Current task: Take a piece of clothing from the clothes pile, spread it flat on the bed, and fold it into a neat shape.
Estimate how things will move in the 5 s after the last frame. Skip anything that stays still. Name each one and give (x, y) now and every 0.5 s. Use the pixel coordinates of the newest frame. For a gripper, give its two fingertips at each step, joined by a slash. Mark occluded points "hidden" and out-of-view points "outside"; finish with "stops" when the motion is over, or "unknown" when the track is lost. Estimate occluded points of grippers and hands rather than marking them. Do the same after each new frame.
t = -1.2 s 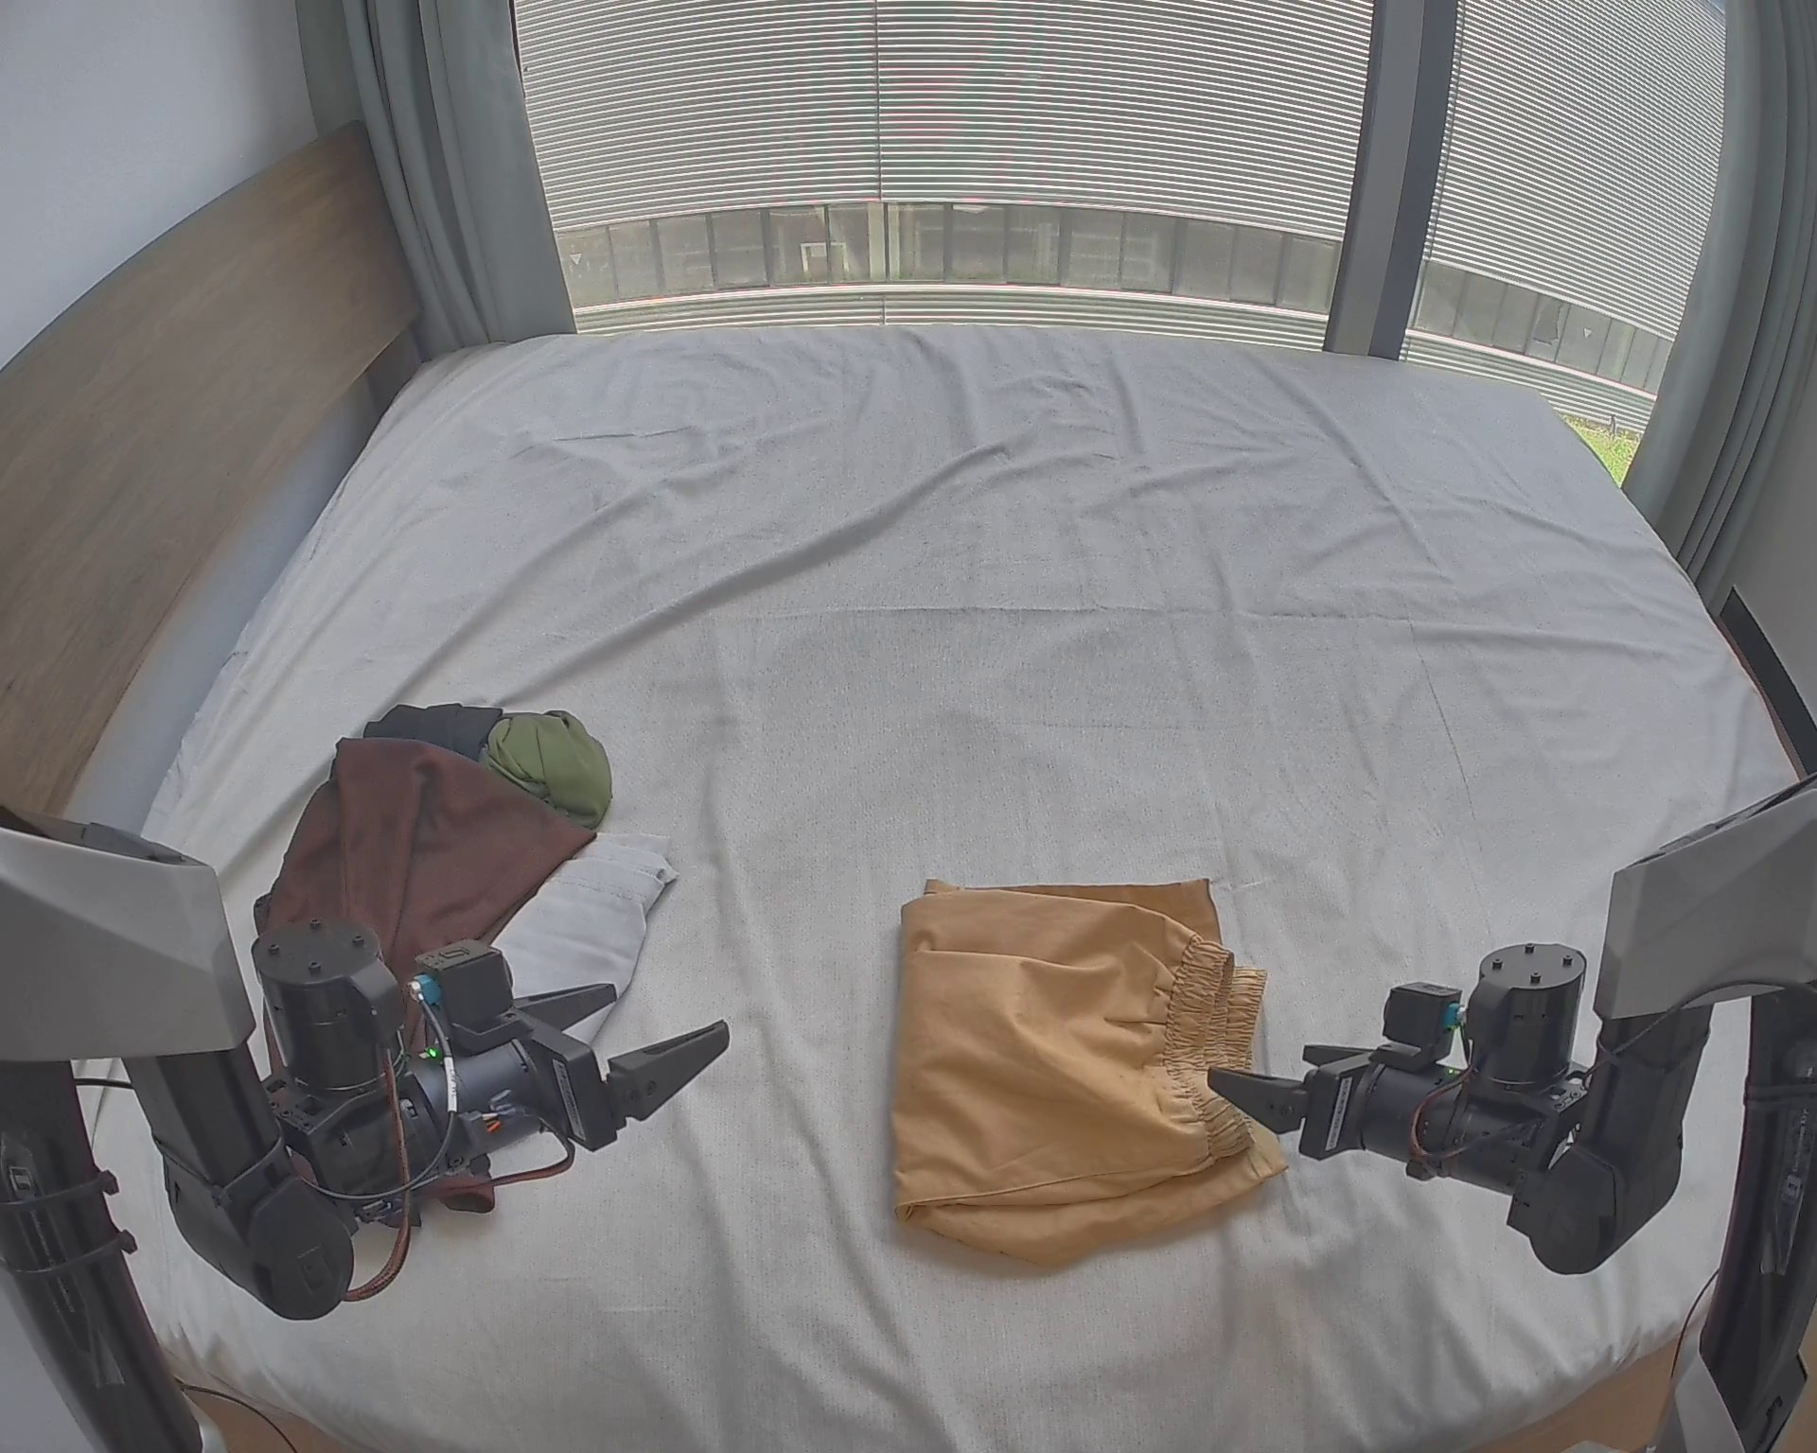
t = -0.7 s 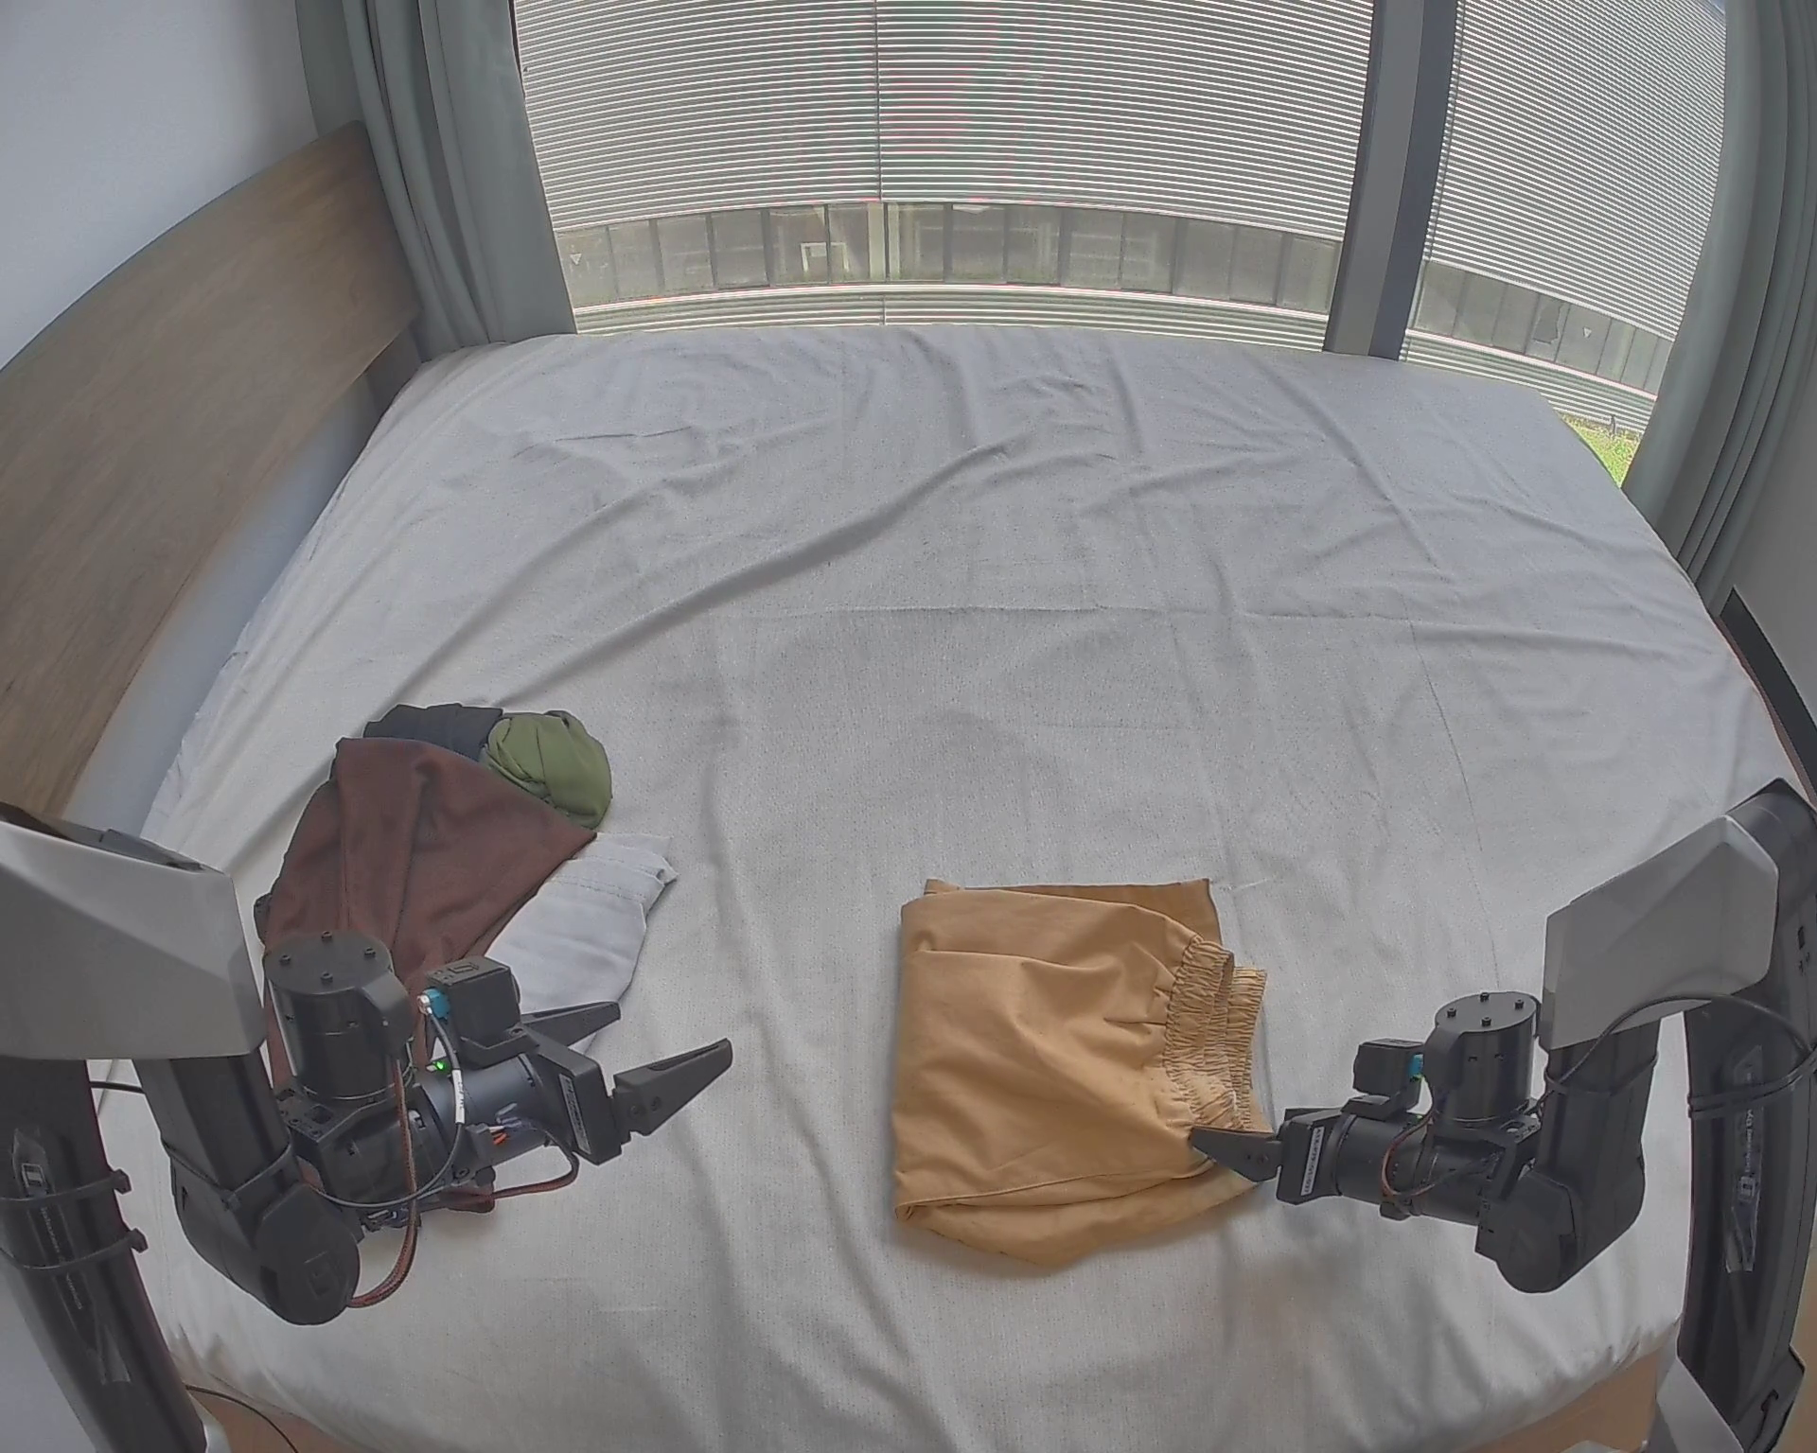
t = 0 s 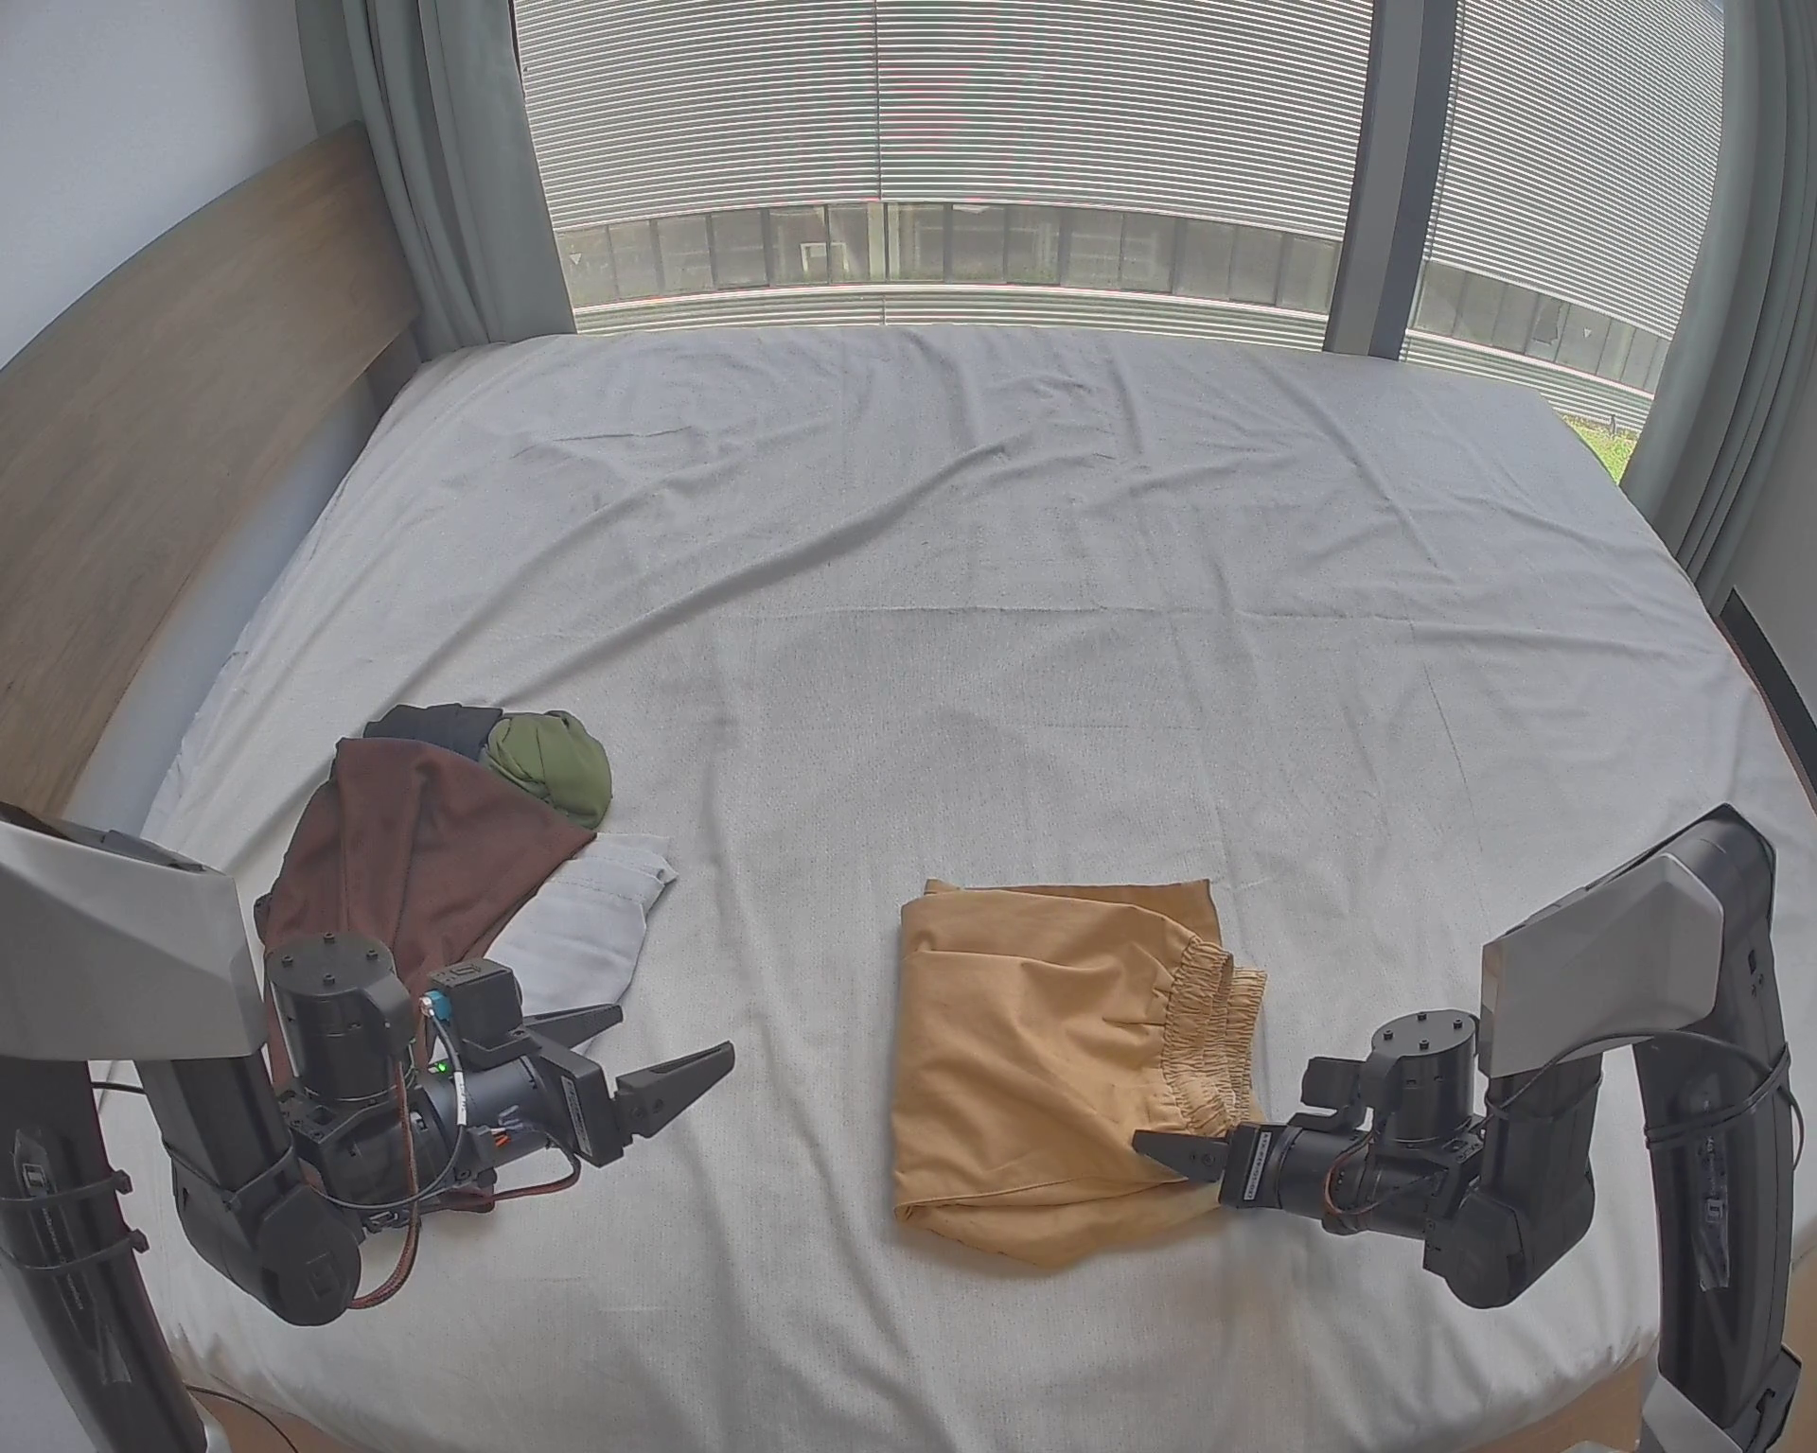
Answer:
tan folded shorts: (1070, 1067) (1069, 1066) (1064, 1057) (1055, 1031) (1047, 990) (1033, 914) (1023, 810) (1016, 756) (1008, 786) (1001, 817) (1011, 831)
robot's right gripper: (1140, 1132)/(1228, 1136) (1127, 1119)/(1213, 1127) (1156, 1120)/(1169, 1120) (1148, 1018)/(1161, 1018) (1133, 932)/(1144, 932) (1118, 835)/(1129, 836) (1104, 711)/(1114, 716) (1090, 633)/(1100, 639) (1057, 598)/(1067, 604) (1067, 760)/(1078, 763) (1113, 834)/(1123, 836)

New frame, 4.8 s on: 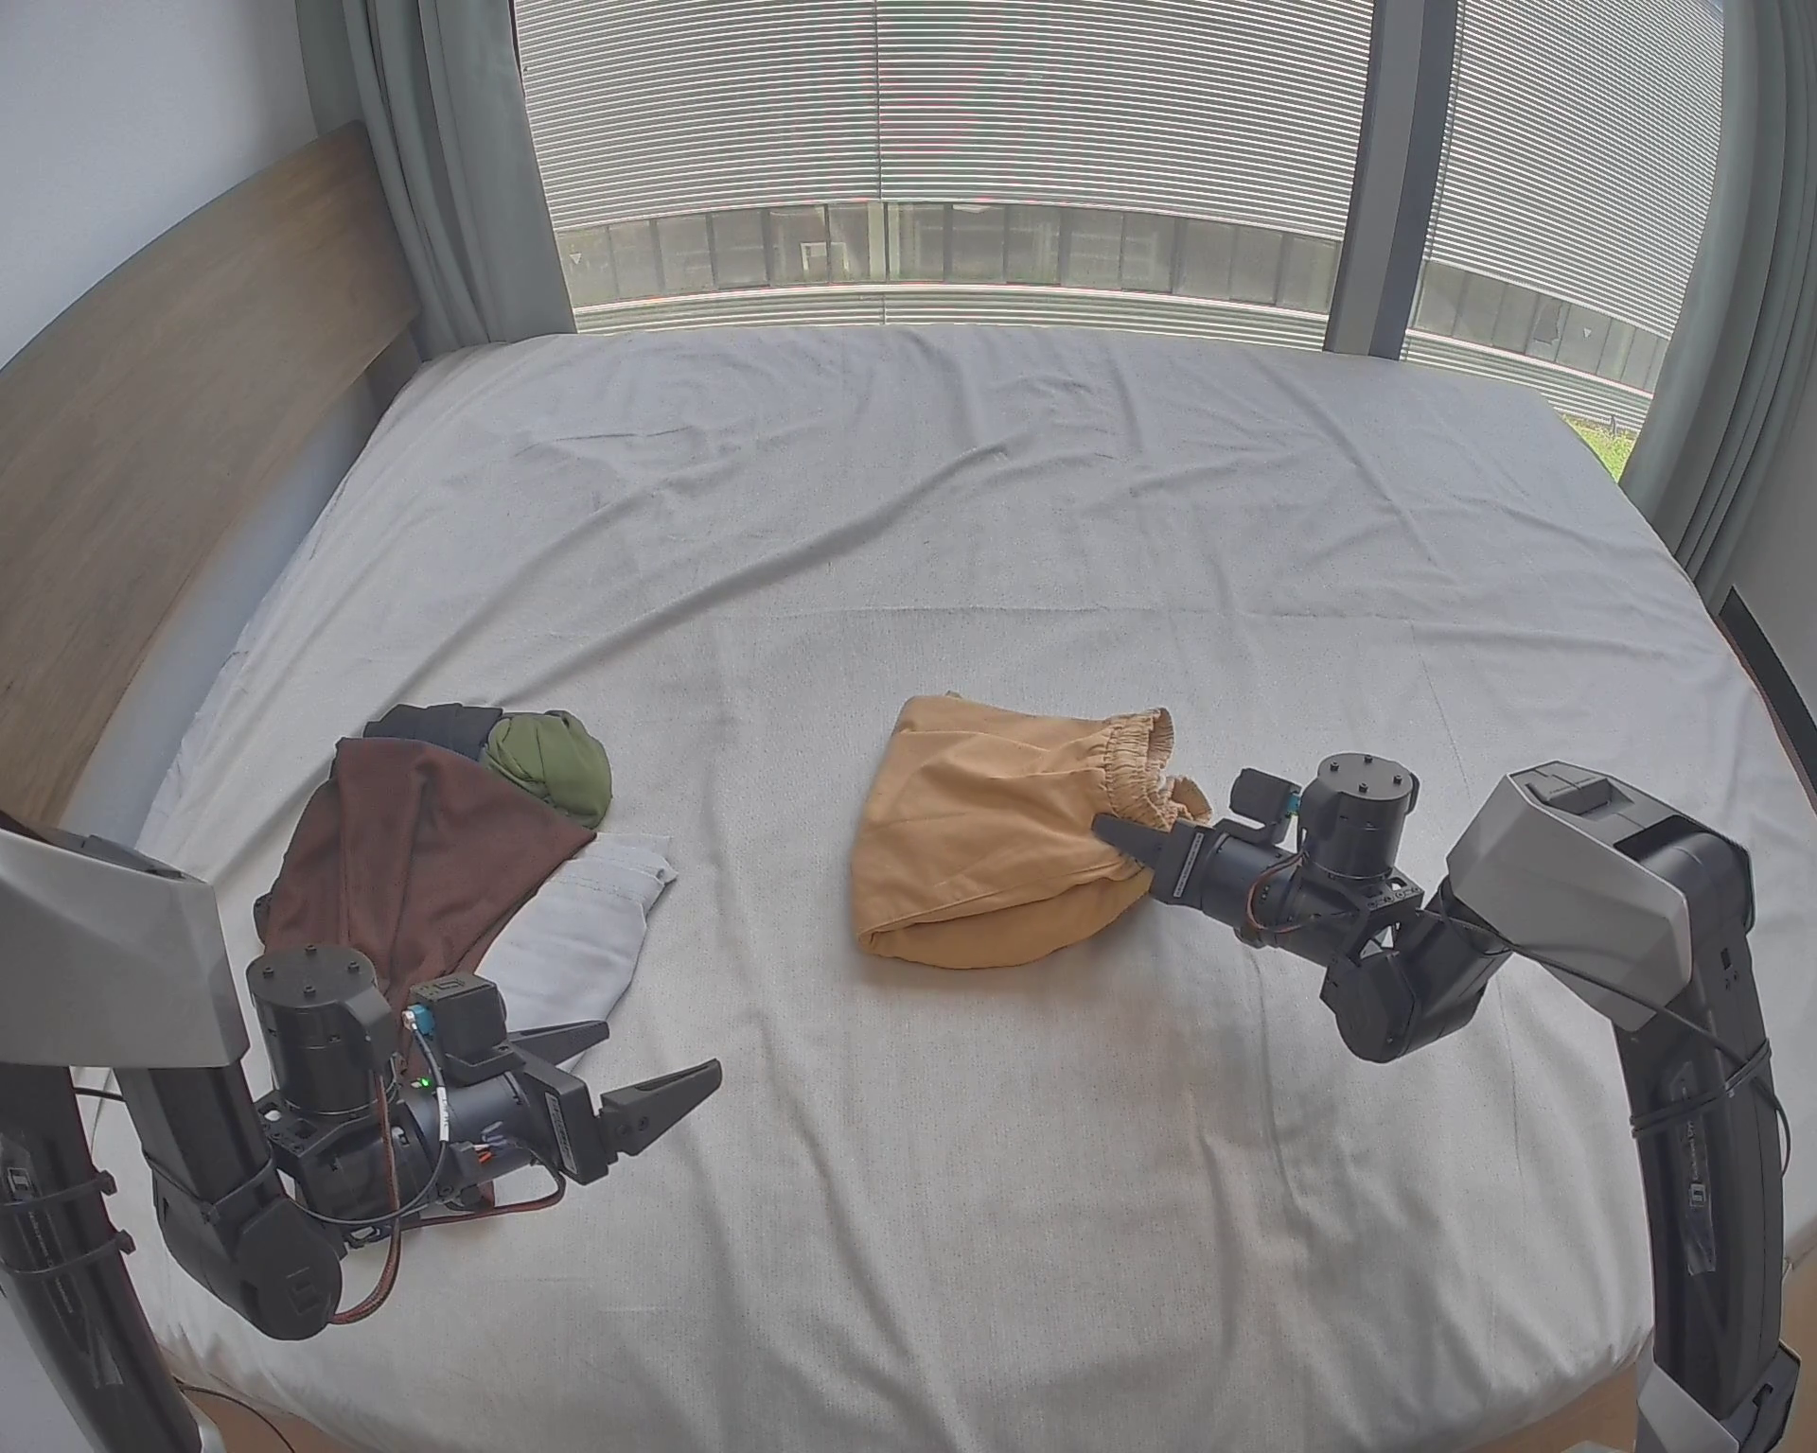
robot's left gripper: (605, 1025)/(713, 1068) (606, 1027)/(713, 1070) (606, 1026)/(713, 1069) (604, 1018)/(711, 1062) (602, 1015)/(709, 1058) (603, 1016)/(710, 1058) (592, 979)/(697, 1018) (475, 857)/(564, 898) (353, 893)/(403, 962) (252, 1086)/(301, 1196) (137, 1211)/(249, 1300)
robot's right gripper: (1105, 813)/(1116, 815) (1115, 852)/(1125, 854) (1161, 810)/(1230, 823) (1141, 694)/(1212, 710) (1040, 799)/(1116, 806) (1051, 862)/(1130, 868) (1087, 818)/(1167, 825) (1301, 622)/(1367, 638) (1635, 666)/(1656, 652) (1782, 1028)/(1803, 944) (1731, 1185)/(1815, 1120)

